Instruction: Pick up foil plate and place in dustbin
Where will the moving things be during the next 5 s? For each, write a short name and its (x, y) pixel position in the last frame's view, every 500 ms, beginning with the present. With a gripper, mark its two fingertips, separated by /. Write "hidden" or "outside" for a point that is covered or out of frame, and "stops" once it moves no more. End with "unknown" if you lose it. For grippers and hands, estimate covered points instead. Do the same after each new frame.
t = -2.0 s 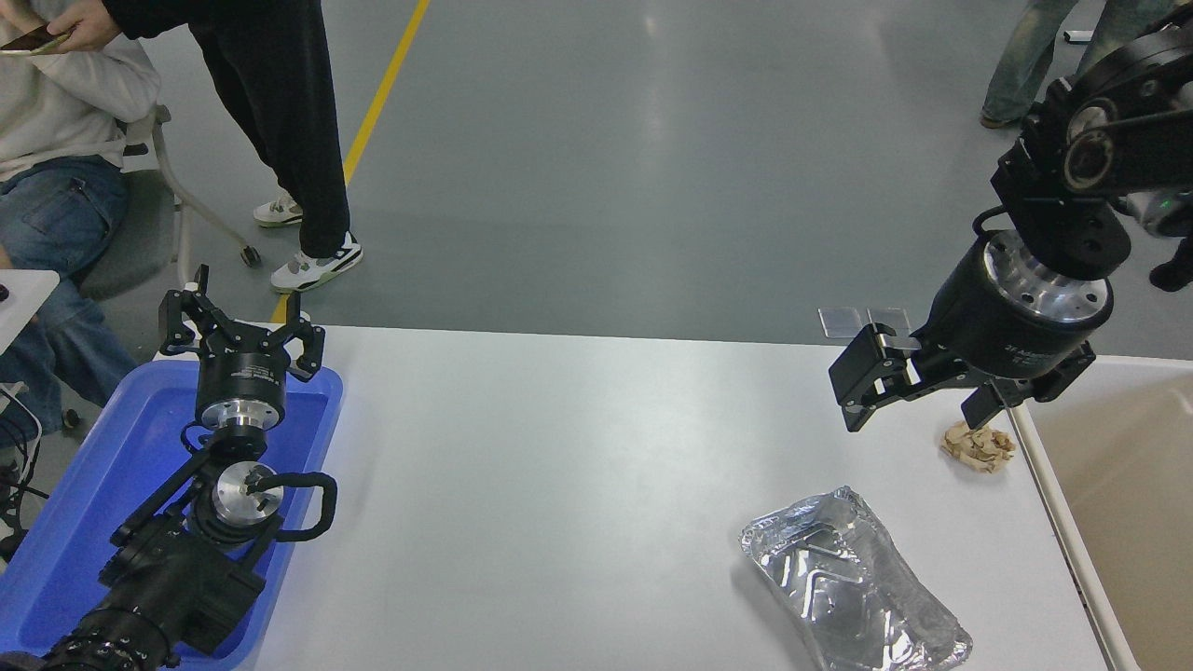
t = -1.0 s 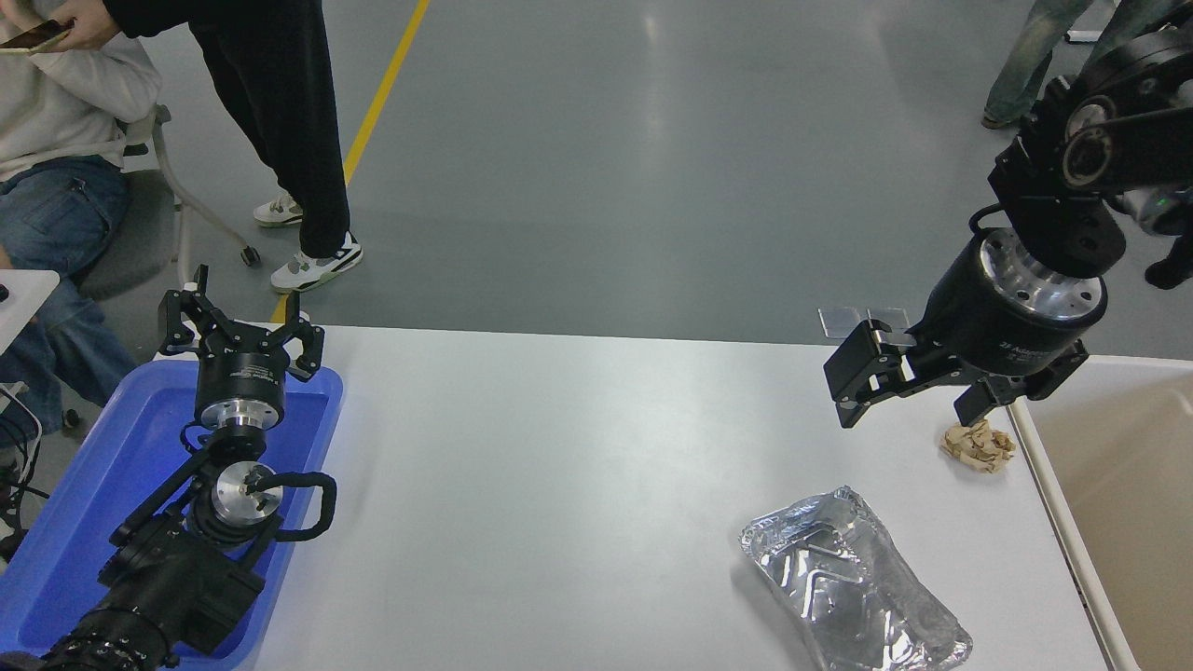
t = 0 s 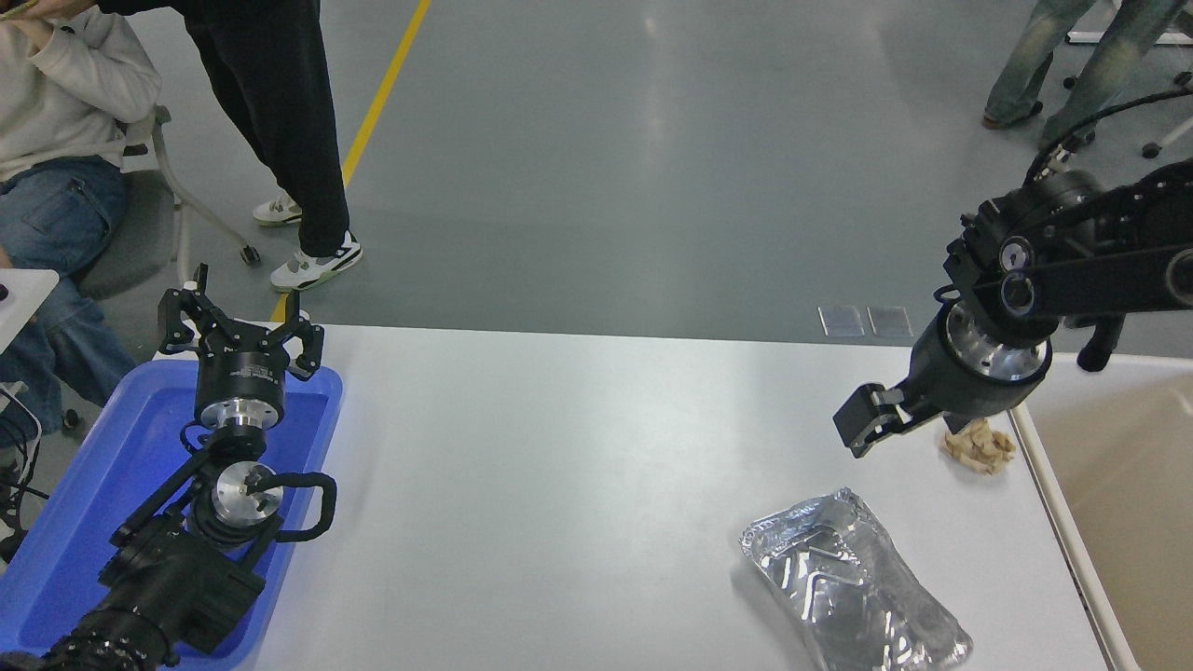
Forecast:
foil plate: (854, 585) (854, 585) (854, 585) (854, 585) (854, 585) (865, 583) (875, 574) (917, 537) (969, 422) (1020, 305) (1123, 214)
right gripper: (856, 449)/(952, 434) (867, 519)/(938, 504) (873, 556)/(932, 546) (879, 568)/(926, 562) (882, 568)/(905, 568) (884, 568)/(896, 570) (892, 555)/(903, 557) (946, 505)/(956, 511) (1010, 383)/(1017, 395) (1040, 289)/(1046, 302) outside

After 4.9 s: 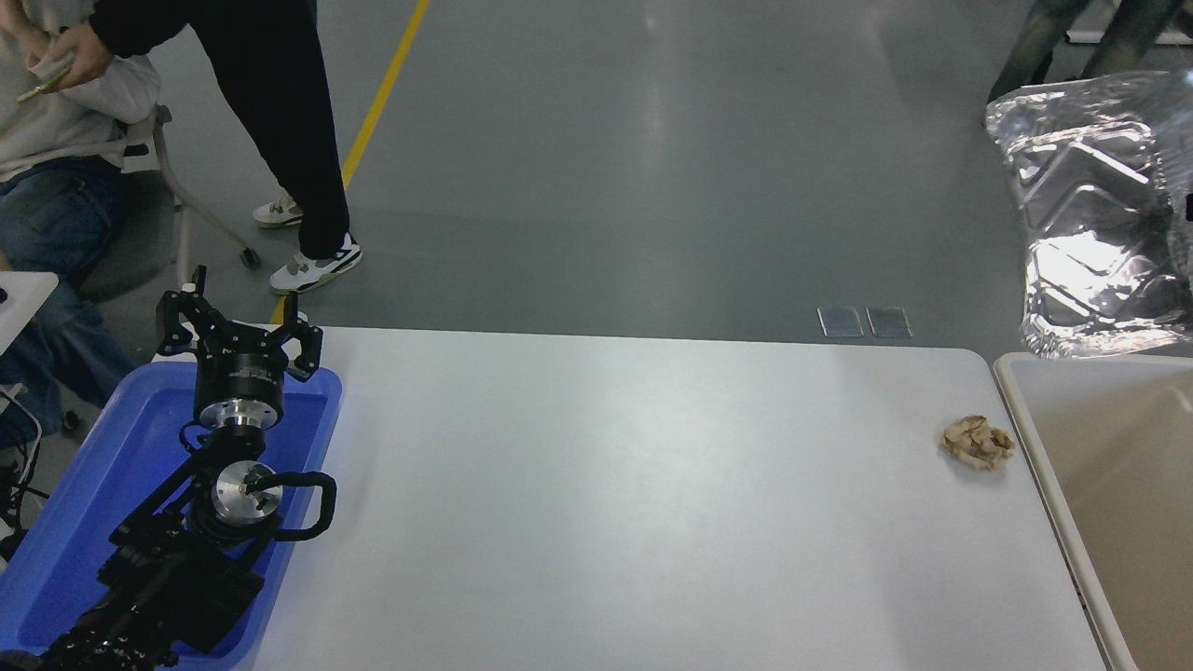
foil plate: (1113, 214) (1166, 213) (1170, 260) (1159, 399) (1148, 464) hidden hidden hidden hidden hidden hidden
right gripper: outside outside outside outside outside outside outside outside (1042, 173)/(1107, 229) (992, 199)/(1073, 237) (920, 240)/(1019, 256)

